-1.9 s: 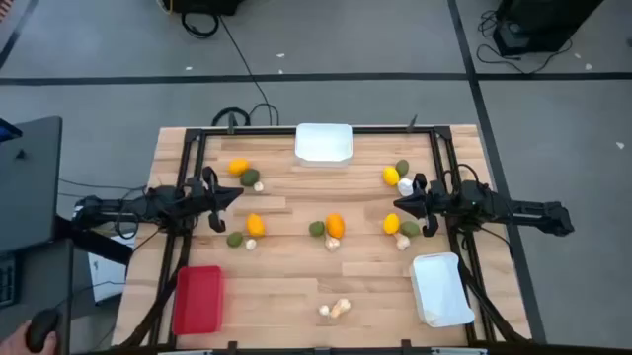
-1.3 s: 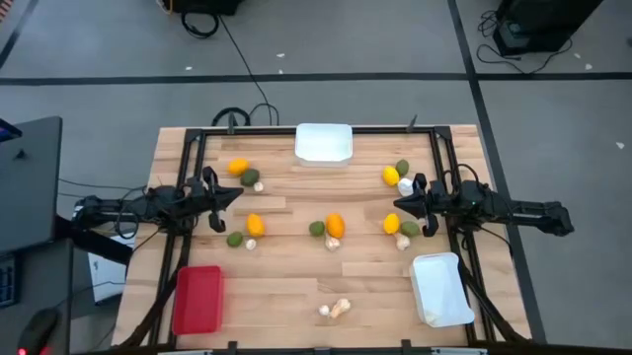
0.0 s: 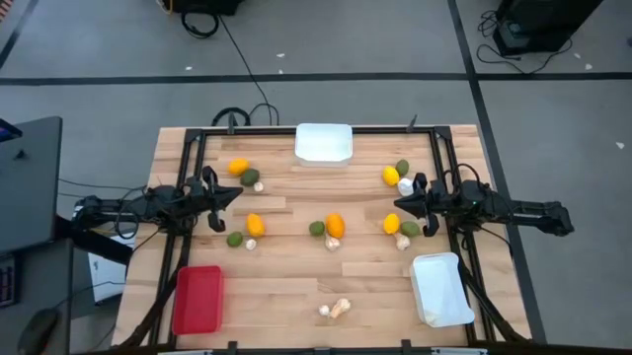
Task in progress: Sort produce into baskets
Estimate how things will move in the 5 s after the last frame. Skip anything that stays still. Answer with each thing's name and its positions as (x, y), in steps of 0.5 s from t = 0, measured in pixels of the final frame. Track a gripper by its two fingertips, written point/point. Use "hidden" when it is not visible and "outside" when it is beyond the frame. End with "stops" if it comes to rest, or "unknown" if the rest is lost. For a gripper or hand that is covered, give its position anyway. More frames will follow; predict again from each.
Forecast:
white garlic bulb: (405, 187) (405, 187) (405, 187) hidden hidden hidden hidden hidden (340, 140) hidden hidden
robot's left gripper: (243, 190)/(243, 190) (237, 173)/(237, 173) (235, 163)/(242, 169) (256, 165)/(261, 174) (270, 169)/(274, 177) (274, 171)/(278, 179) stops
robot's right gripper: (394, 203)/(393, 201) (400, 189)/(399, 187) (402, 164)/(403, 162) (400, 158)/(411, 151) (407, 187)/(416, 179) (404, 188)/(413, 180) (406, 186)/(410, 183) (378, 159)/(382, 156) (342, 141)/(345, 138) (335, 145)/(341, 140) (323, 150)/(329, 141)

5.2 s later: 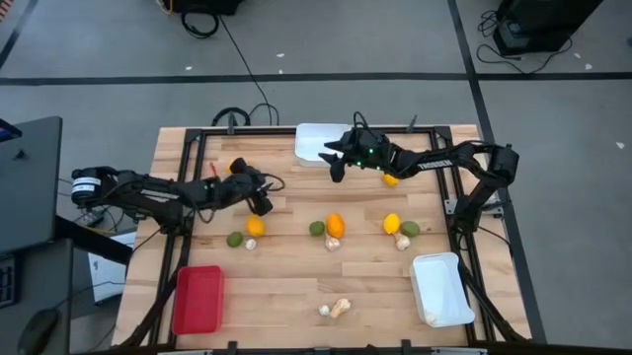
yellow-orange mango: (255, 225) (255, 225) (256, 231) (258, 240) stops
robot's left gripper: (268, 176)/(272, 184) (265, 184)/(267, 193) (261, 186)/(260, 195) (265, 179)/(264, 187) (257, 180)/(256, 189) (260, 189)/(254, 196) (262, 185)/(250, 195) (259, 183)/(248, 192) (256, 184)/(248, 190) (279, 174)/(277, 181) (312, 161)/(313, 169)
robot's right gripper: (319, 154)/(325, 145) (318, 160)/(324, 150) (317, 164)/(322, 154) (317, 164)/(322, 154) (320, 167)/(325, 157) stops

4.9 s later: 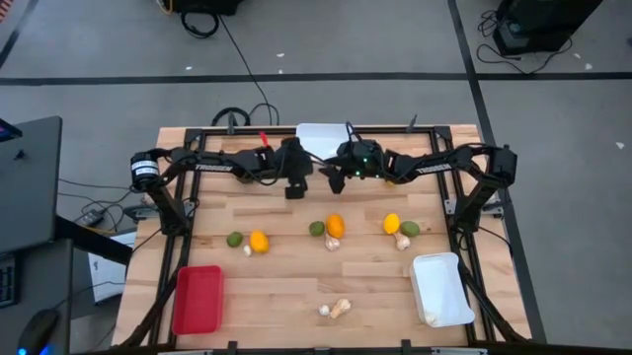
small white mushroom: hidden hidden (322, 161) (331, 144) hidden hidden hidden (330, 146) stops
robot's left gripper: (308, 164)/(309, 171) (320, 157)/(321, 165) (321, 158)/(322, 165) (313, 170)/(315, 179) (312, 164)/(314, 173) (307, 153)/(309, 163) (309, 169)/(311, 178) (313, 206)/(313, 216) stops
robot's right gripper: (319, 170)/(325, 162) (317, 166)/(322, 158) (319, 163)/(320, 161) (333, 147)/(334, 146) (332, 138)/(333, 136) (332, 146)/(334, 143) (328, 141)/(336, 129) (340, 181)/(346, 167) (333, 248)/(331, 232) (333, 253)/(330, 237) (334, 250)/(332, 241)

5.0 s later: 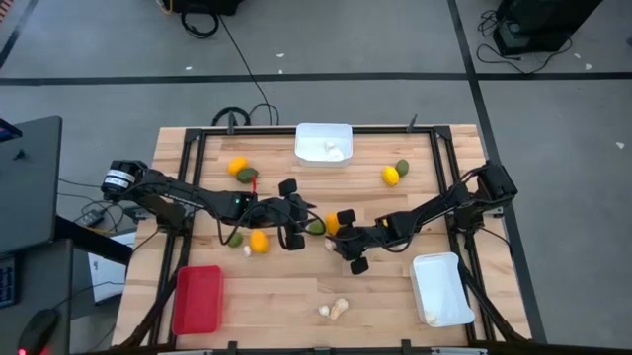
large beige mushroom: (332, 243) (317, 240) (302, 238) (291, 246) (281, 262) (279, 271) (281, 276) hidden hidden hidden hidden
robot's left gripper: (316, 207)/(318, 217) (306, 196)/(310, 205) (291, 217)/(294, 225) (289, 228)/(293, 242) (291, 218)/(296, 233) (259, 240)/(263, 255) (280, 263)/(280, 280) (283, 264)/(282, 286) (278, 264)/(277, 279) (290, 257)/(290, 262) (299, 253)/(300, 257)
robot's right gripper: (334, 250)/(332, 241) (329, 239)/(329, 239) (324, 226)/(324, 218) (322, 224)/(322, 215) (322, 225)/(323, 216) (322, 223)/(323, 214) (322, 223)/(322, 214) (323, 224)/(323, 214) (324, 224)/(324, 215) (326, 241)/(324, 232) (321, 250)/(318, 238)

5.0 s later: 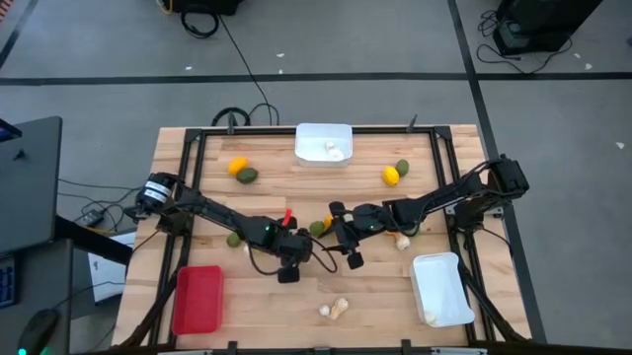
large beige mushroom: hidden hidden (307, 256) (307, 256) (307, 243) (315, 188) (327, 149) hidden hidden (340, 142) (340, 142)
robot's left gripper: (299, 253)/(300, 257) (305, 254)/(305, 259) (303, 239)/(303, 243) (301, 222)/(302, 226) (277, 198)/(279, 202) (270, 205)/(272, 209) (275, 197)/(277, 201) (277, 193)/(279, 197) (272, 207)/(274, 211) (247, 233)/(253, 244) (245, 243)/(250, 255)
robot's right gripper: (321, 250)/(318, 238) (316, 264)/(310, 245) (310, 267)/(305, 249) (310, 265)/(306, 252) (308, 255)/(306, 249) (315, 181)/(315, 176) (332, 141)/(335, 136) (331, 144)/(337, 134) (318, 157)/(327, 142) (309, 191)/(315, 174) (311, 193)/(318, 177)

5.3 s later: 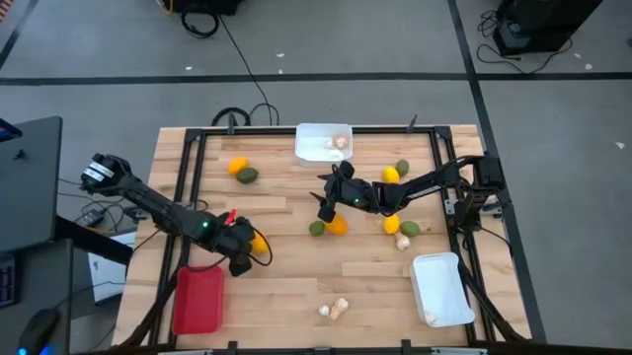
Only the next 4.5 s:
small white mushroom: hidden hidden hidden hidden (297, 218) (300, 215) (302, 203) (315, 164) hidden (333, 141)
robot's left gripper: (244, 242)/(248, 253) (246, 242)/(249, 253) (250, 248)/(251, 249) (266, 235)/(266, 237) (297, 218)/(297, 220) (299, 215)/(299, 217) (287, 199)/(290, 212) (283, 188)/(290, 203) (285, 187)/(293, 202) (287, 185)/(295, 199)
robot's right gripper: (310, 193)/(318, 177) (309, 196)/(316, 180) (309, 198)/(315, 182) (302, 223)/(301, 205) (300, 225)/(300, 207) (300, 219)/(300, 210) (302, 206)/(302, 205) (321, 152)/(322, 151) (339, 141)/(340, 139) (335, 145)/(341, 136)

